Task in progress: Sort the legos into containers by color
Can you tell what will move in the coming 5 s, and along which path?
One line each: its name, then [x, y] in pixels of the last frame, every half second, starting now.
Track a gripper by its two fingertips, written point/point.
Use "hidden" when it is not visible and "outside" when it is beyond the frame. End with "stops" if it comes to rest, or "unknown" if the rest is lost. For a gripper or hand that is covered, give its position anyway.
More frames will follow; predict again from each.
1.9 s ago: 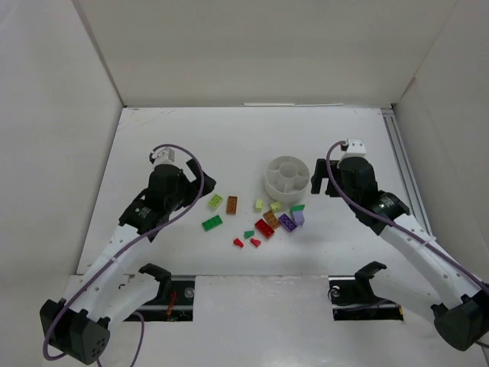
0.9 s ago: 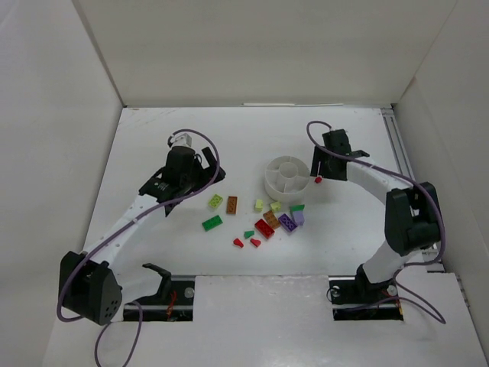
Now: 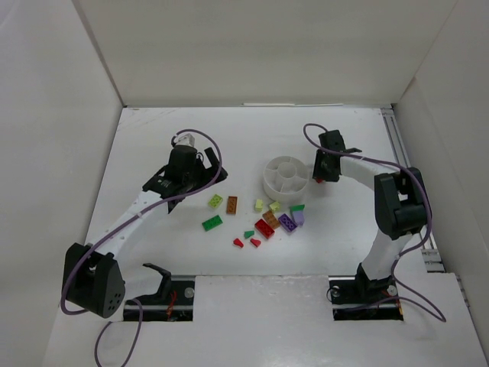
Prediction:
robot's left gripper: [202, 183]/[226, 173] [201, 179]/[225, 169] [200, 185]/[224, 176] [201, 191]/[224, 182] [217, 211]/[239, 207] [229, 244]/[246, 241] [236, 244]/[245, 241] [239, 242]/[243, 241] [258, 186]/[262, 186] [282, 147]/[286, 148] [287, 158]/[290, 159]
robot's right gripper: [317, 178]/[326, 179] [318, 176]/[323, 177] [304, 154]/[310, 154] [284, 166]/[293, 164] [283, 165]/[303, 160] [294, 177]/[315, 172] [300, 181]/[321, 177] [303, 183]/[325, 180] [329, 173]/[352, 175] [345, 169]/[369, 175] [345, 170]/[368, 176]

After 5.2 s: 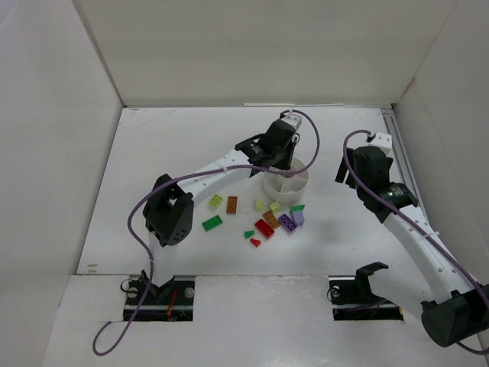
large red lego brick: [264, 229] [264, 229] [264, 229] hidden [264, 229] [265, 229] hidden [280, 157] [282, 166] [284, 170] [285, 171]
robot's left gripper: [285, 160]/[289, 161] [280, 164]/[292, 168] [229, 157]/[259, 158] [203, 220]/[227, 212] [199, 224]/[222, 213] [198, 223]/[221, 212] [198, 213]/[223, 203] [207, 200]/[233, 192] [209, 196]/[235, 189] [214, 199]/[240, 193] [240, 237]/[264, 233]
robot's right gripper: [344, 170]/[368, 176] [342, 172]/[366, 176] [287, 197]/[306, 187] [260, 227]/[273, 213] [257, 229]/[267, 216] [258, 226]/[264, 220] [262, 171]/[269, 166] [276, 149]/[283, 144] [277, 163]/[283, 158] [278, 168]/[291, 158] [323, 161]/[351, 167]

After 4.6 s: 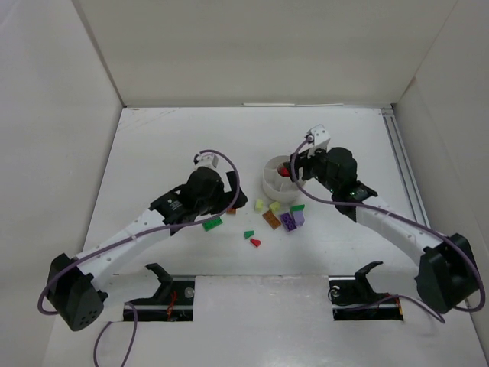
small red wedge lego: [255, 242] [256, 242] [257, 242] hidden hidden hidden hidden hidden hidden [286, 171] [286, 171]
robot's left gripper: [221, 204]/[246, 199] [242, 242]/[264, 238] [251, 240]/[264, 236] [254, 245]/[258, 244] [269, 210]/[274, 210] [277, 151]/[281, 151] [283, 164]/[287, 164] [282, 168]/[292, 170] [240, 155]/[270, 156] [186, 209]/[211, 197] [189, 214]/[212, 200]
robot's right gripper: [285, 162]/[302, 153] [331, 170]/[359, 176] [340, 177]/[368, 184] [339, 177]/[368, 185] [343, 178]/[371, 186] [350, 176]/[379, 186] [352, 175]/[380, 186] [352, 176]/[380, 187] [335, 179]/[364, 182] [271, 199]/[293, 189] [248, 202]/[266, 197]

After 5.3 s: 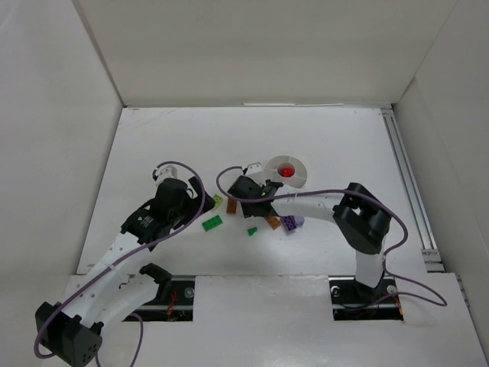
robot's left gripper: [190, 214]/[213, 201] [192, 213]/[215, 200] [196, 211]/[220, 200] [205, 211]/[229, 202] [219, 219]/[244, 217] [243, 211]/[266, 212] [263, 205]/[279, 211] [274, 201]/[285, 205] [278, 205]/[281, 206] [273, 195]/[277, 196] [273, 166]/[277, 166]
robot's right gripper: [252, 208]/[268, 204] [255, 206]/[262, 205] [260, 177]/[266, 176] [269, 175]/[279, 172] [272, 172]/[291, 169] [326, 173]/[350, 177] [336, 174]/[360, 179] [340, 176]/[365, 181] [340, 178]/[365, 183] [342, 177]/[367, 182] [345, 177]/[370, 182]

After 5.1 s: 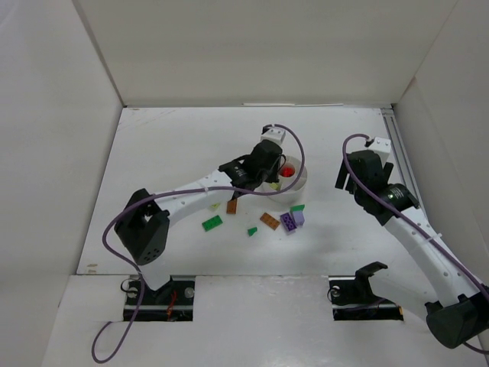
robot's left gripper: [272, 168]/[276, 169] [272, 168]/[277, 169] [260, 171]/[280, 175] [182, 200]/[206, 184] [165, 214]/[184, 191] [164, 213]/[185, 193] [165, 210]/[188, 192] [167, 207]/[191, 190] [181, 202]/[204, 186] [189, 199]/[212, 183] [192, 198]/[215, 183]
robot's right gripper: [346, 177]/[370, 182] [347, 177]/[372, 183] [344, 178]/[369, 182] [262, 189]/[282, 176] [213, 182]/[231, 179] [210, 193]/[226, 193] [212, 200]/[221, 201] [224, 195]/[233, 193] [247, 168]/[256, 163] [268, 178]/[276, 173] [267, 177]/[280, 171]

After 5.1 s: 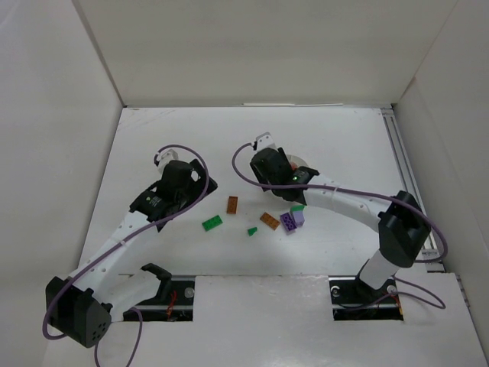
long green lego plate: [212, 222] [212, 222] [212, 222] [212, 222] [212, 222] [212, 222] [214, 222] [219, 204] [225, 180] hidden hidden
robot's left gripper: [192, 199]/[215, 183] [196, 208]/[219, 193] [198, 229]/[220, 213] [200, 237]/[218, 216] [203, 237]/[211, 214] [204, 236]/[207, 215] [212, 228]/[213, 218] [212, 216]/[214, 209] [230, 167]/[236, 162] [261, 134]/[269, 134] [277, 143]/[284, 145]
robot's right gripper: [267, 176]/[281, 169] [275, 177]/[291, 170] [278, 213]/[291, 203] [261, 222]/[271, 208] [268, 204]/[283, 192] [274, 201]/[290, 189] [285, 195]/[303, 184] [292, 193]/[311, 182] [297, 191]/[317, 182] [309, 185]/[331, 178] [313, 185]/[337, 179]

